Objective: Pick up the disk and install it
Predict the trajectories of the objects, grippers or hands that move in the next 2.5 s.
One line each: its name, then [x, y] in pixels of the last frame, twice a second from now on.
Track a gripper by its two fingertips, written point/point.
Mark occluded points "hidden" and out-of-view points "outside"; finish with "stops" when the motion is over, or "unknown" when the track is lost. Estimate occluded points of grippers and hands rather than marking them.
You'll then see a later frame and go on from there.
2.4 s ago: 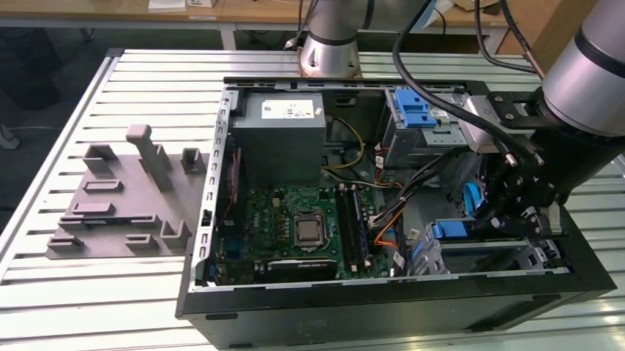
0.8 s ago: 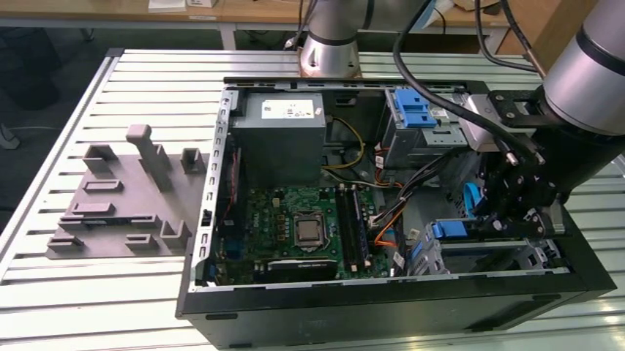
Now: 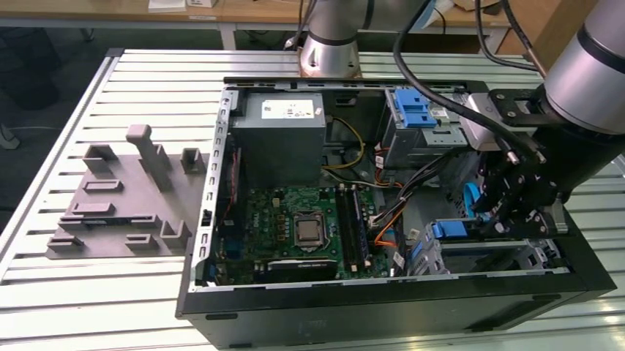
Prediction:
black robot gripper: [481, 236]/[473, 210] [484, 234]/[476, 206] [487, 231]/[480, 202] [487, 227]/[480, 204] [487, 223]/[481, 206] [486, 218]/[482, 208]

